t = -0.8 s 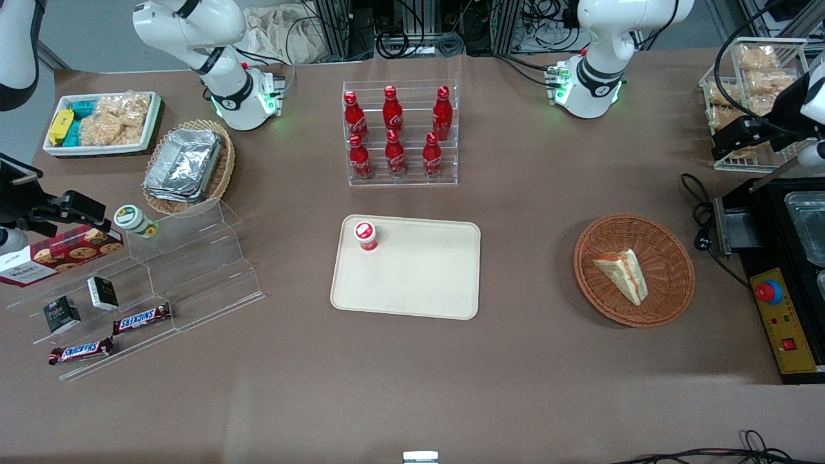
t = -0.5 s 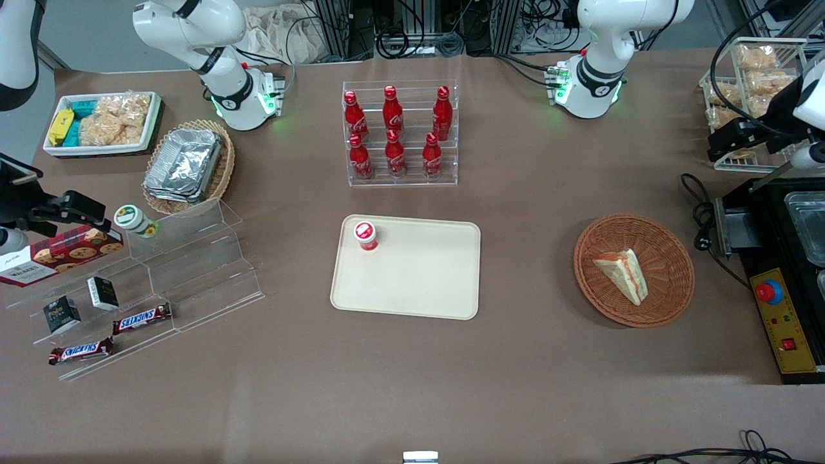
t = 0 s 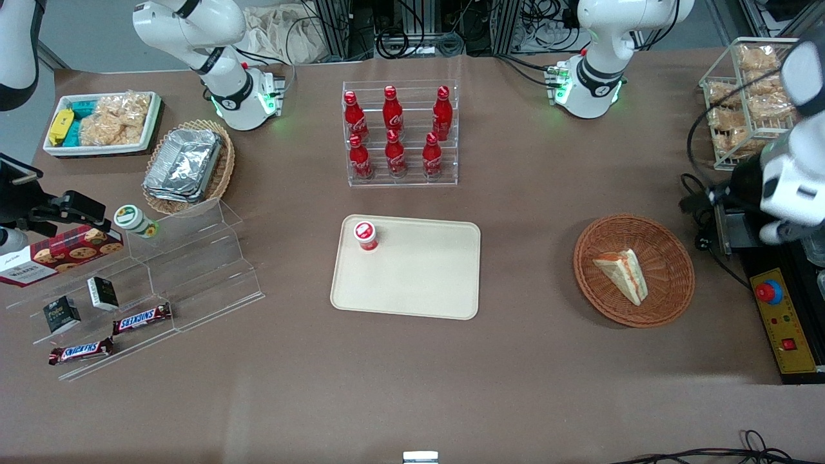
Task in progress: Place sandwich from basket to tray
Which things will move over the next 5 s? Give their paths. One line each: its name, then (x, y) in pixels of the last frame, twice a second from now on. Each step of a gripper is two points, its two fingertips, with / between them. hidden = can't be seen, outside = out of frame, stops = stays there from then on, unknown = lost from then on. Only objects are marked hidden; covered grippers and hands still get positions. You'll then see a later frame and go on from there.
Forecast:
wrapped triangular sandwich: (624, 275) (624, 275) (624, 275) (624, 279) (626, 264) (592, 231) (511, 232) hidden (445, 253) stops
gripper: (688, 214)/(729, 198) (646, 287)/(673, 263) (622, 293)/(645, 270) (623, 289)/(638, 274) (633, 275)/(638, 272) (602, 232)/(609, 229) (496, 226)/(502, 223) (453, 260)/(458, 258) (441, 256)/(448, 253) (440, 270)/(468, 253) (550, 272)/(583, 240)

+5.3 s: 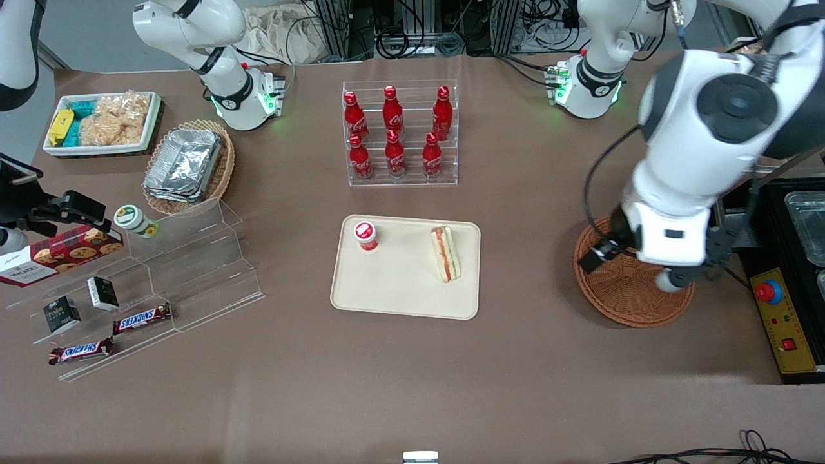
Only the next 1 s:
gripper: (596, 276)/(633, 246) (667, 261)/(713, 245) (701, 222)/(753, 216)

